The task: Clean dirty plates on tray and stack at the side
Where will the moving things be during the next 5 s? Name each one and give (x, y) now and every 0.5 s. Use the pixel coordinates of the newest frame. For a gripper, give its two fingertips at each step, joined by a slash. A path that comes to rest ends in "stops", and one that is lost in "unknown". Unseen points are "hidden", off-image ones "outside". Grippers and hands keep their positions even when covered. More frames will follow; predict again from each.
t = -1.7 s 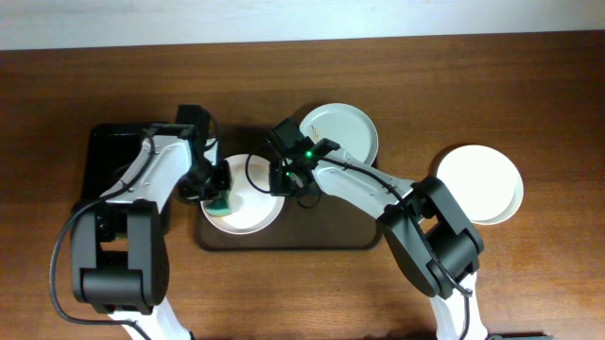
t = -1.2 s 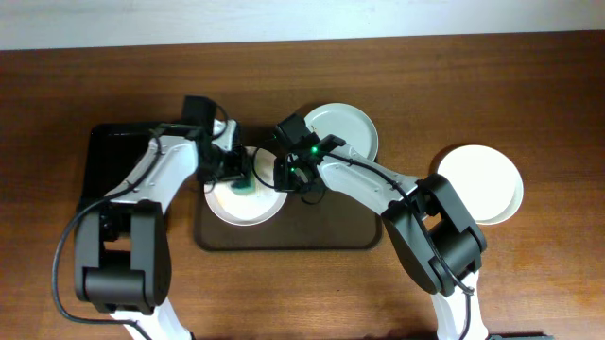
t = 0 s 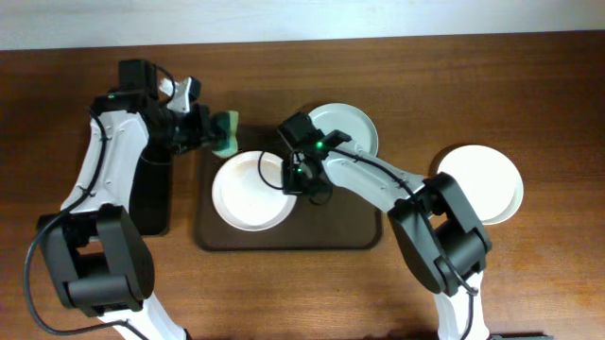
pale pink plate: (254, 191) (299, 143) (295, 140) (294, 138) (342, 124) (478, 150) (475, 183) stops
pale blue plate: (338, 141) (338, 141) (338, 141) (338, 141) (338, 141) (338, 141) (338, 141) (338, 141) (338, 141) (336, 144) (326, 162)
robot's left gripper: (225, 134)/(225, 134) (218, 132)/(218, 132) (216, 133)/(216, 133) (214, 133)/(214, 133) (216, 135)/(216, 135) (218, 134)/(218, 134) (217, 134)/(217, 134) stops
robot's right gripper: (294, 188)/(294, 188) (347, 136)/(347, 136) (330, 139)/(330, 139) (323, 141)/(324, 141) (397, 129)/(397, 129) (517, 178)/(518, 178) (505, 209)/(514, 219) (452, 127)/(479, 143) (364, 167)/(377, 170) (364, 168)/(376, 171) (368, 170)/(368, 170)

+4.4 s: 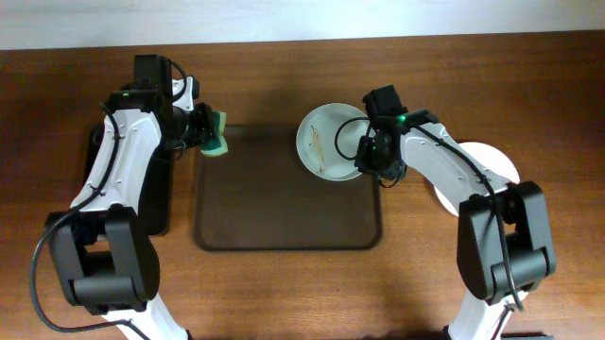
pale blue plate: (338, 141) (328, 158) (305, 180) (285, 199) (283, 200) (278, 199) (282, 171) (279, 158) stops
green and yellow sponge: (215, 133) (215, 133) (215, 133) (215, 132) (215, 132) (218, 135) (238, 146) (254, 155) (263, 162) (263, 168) (264, 152)
robot's left gripper: (213, 133)/(213, 133) (213, 132)/(213, 132) (213, 132)/(213, 132) (213, 131)/(213, 131) (213, 131)/(213, 131) (213, 131)/(213, 131) (228, 141)/(228, 141) (260, 148)/(260, 148) (259, 161)/(259, 161) (271, 164)/(271, 164) (261, 148)/(261, 148)
robot's right gripper: (365, 167)/(376, 170) (368, 169)/(369, 170) (345, 190)/(345, 190) (305, 153)/(330, 142) (297, 183)/(312, 170) (301, 179)/(302, 179) (325, 165)/(326, 165) (318, 162)/(318, 162) (316, 164)/(316, 164) (319, 163)/(319, 163) (312, 165)/(312, 165)

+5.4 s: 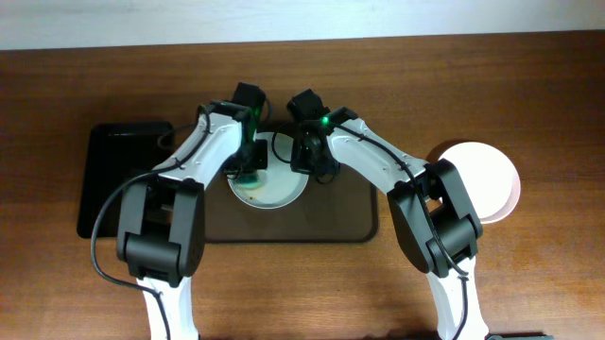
pale blue plate: (268, 170) (269, 165) (270, 166) (270, 165) (272, 161) (272, 159) (292, 153) (327, 133) (339, 119) (337, 119) (342, 134)
green and yellow sponge: (250, 172) (245, 139) (262, 158) (254, 175) (255, 165) (247, 145) (234, 136) (242, 127) (245, 123) stops
robot's left gripper: (250, 171)/(250, 171) (246, 135)/(246, 135) (266, 155)/(266, 155) (253, 191)/(253, 191) (266, 154)/(266, 154) (251, 147)/(251, 147) (233, 134)/(233, 134) (245, 122)/(245, 122) stops
robot's right gripper: (308, 169)/(308, 169) (309, 168)/(309, 168) (309, 167)/(309, 167) (308, 168)/(308, 168) (312, 164)/(312, 164) (309, 165)/(310, 165) (318, 167)/(318, 167) (371, 133)/(371, 133) (374, 119)/(374, 119) (371, 116)/(371, 116) (368, 139)/(369, 139)

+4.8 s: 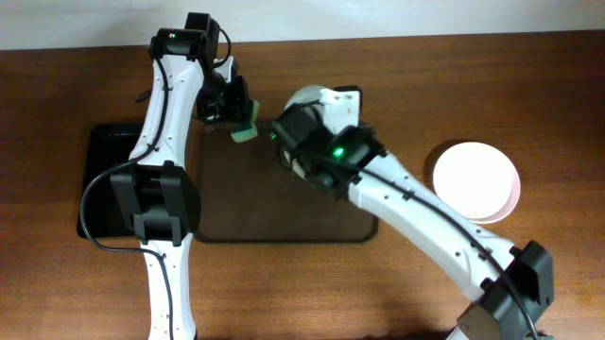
pale blue plate: (321, 132) (372, 138) (480, 163) (467, 181) stops
green and yellow sponge: (246, 122) (246, 122) (244, 121) (244, 119) (231, 115) (188, 146) (152, 179) (144, 179) stops
robot's left gripper: (247, 118)/(247, 118) (247, 118)/(247, 118) (245, 117)/(245, 117) (248, 116)/(248, 116) (232, 112)/(232, 112) (189, 143)/(189, 143) (151, 176)/(151, 176) (115, 177)/(159, 167) stops
robot's right gripper: (356, 134)/(356, 134) (413, 144)/(413, 144) (520, 183)/(521, 183) (494, 207)/(507, 218) (492, 137)/(527, 165) (422, 120)/(464, 137) (411, 123)/(455, 138) (412, 125)/(456, 140) (412, 133)/(458, 145) (442, 136)/(497, 149) (456, 138)/(519, 135)

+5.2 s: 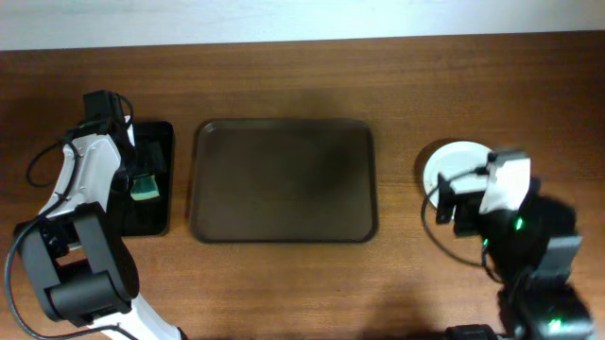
robot's left gripper: (113, 178)/(157, 168) (113, 178)/(157, 168) (113, 178)/(158, 168) (113, 178)/(158, 168) (114, 179)/(159, 169) (108, 151)/(161, 141) (127, 211)/(178, 200) (142, 223)/(193, 218) (138, 219)/(191, 215) stops
robot's right gripper: (441, 174)/(499, 166) (419, 211)/(470, 201) (412, 212)/(461, 200) stops

